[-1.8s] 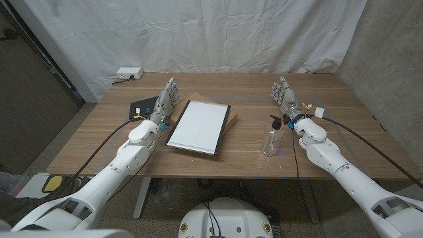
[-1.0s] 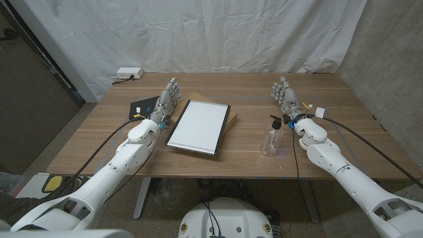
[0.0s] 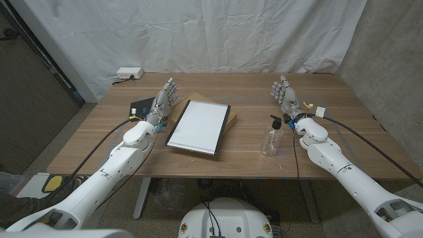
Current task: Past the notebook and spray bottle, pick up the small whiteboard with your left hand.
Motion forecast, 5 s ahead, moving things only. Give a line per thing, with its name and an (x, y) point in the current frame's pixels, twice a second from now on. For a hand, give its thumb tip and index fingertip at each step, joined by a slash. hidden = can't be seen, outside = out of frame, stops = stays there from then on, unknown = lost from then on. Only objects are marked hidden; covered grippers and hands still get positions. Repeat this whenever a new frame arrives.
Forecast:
left robot hand: (172, 79)/(174, 83) (170, 78)/(173, 83) (170, 78)/(172, 83) (169, 79)/(172, 83) (167, 81)/(170, 84) (167, 82)/(169, 85) (166, 84)/(170, 86) (166, 86)/(169, 88) (166, 88)/(168, 89) (167, 90)/(168, 89) (170, 93)/(170, 89)

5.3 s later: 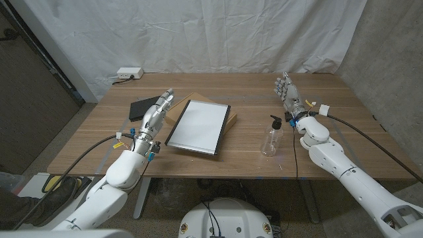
left robot hand: (172, 96)/(171, 90) (177, 100)/(176, 92) (179, 105)/(177, 95) (178, 111)/(175, 99) (177, 115)/(174, 102) (180, 120)/(173, 106) (181, 125)/(171, 109) (182, 129)/(170, 111) (184, 132)/(169, 112) (186, 136)/(168, 114) (188, 139)/(167, 116)

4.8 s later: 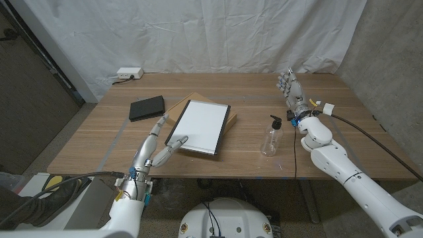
left robot hand: (187, 138)/(167, 115) (188, 141)/(167, 118) (190, 145)/(169, 120) (190, 147)/(168, 121) (189, 150)/(167, 124) (188, 153)/(165, 128) (189, 156)/(167, 131) (191, 158)/(171, 133) (192, 159)/(173, 132) stops

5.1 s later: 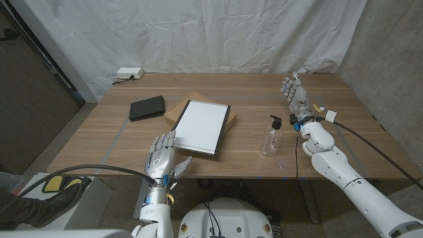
small whiteboard with black edges: (200, 126) (200, 126) (200, 126) (200, 126) (200, 126) (200, 126) (200, 124) (200, 122) (199, 119) (199, 117) (198, 115)
left robot hand: (192, 157)/(175, 131) (190, 156)/(175, 130) (190, 154)/(175, 129) (191, 152)/(177, 128) (192, 152)/(180, 128) (190, 151)/(182, 128) (187, 148)/(183, 130) (184, 145)/(183, 129) (182, 142)/(182, 128) (180, 139)/(181, 126) (179, 137)/(180, 123)

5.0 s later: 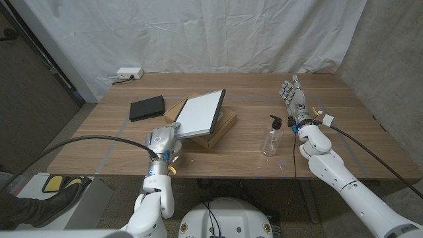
small whiteboard with black edges: (198, 115) (199, 113) (200, 113) (199, 113) (199, 111) (199, 109) (199, 107) (198, 104) (198, 100) (199, 97) (198, 91)
left robot hand: (179, 137)/(180, 123) (179, 134)/(180, 120) (178, 129)/(180, 116) (178, 126)/(180, 113) (178, 122)/(180, 110) (178, 117)/(180, 106) (177, 112)/(179, 102) (177, 107)/(179, 98) (178, 104)/(180, 94) (180, 100)/(182, 90) (179, 93)/(181, 83)

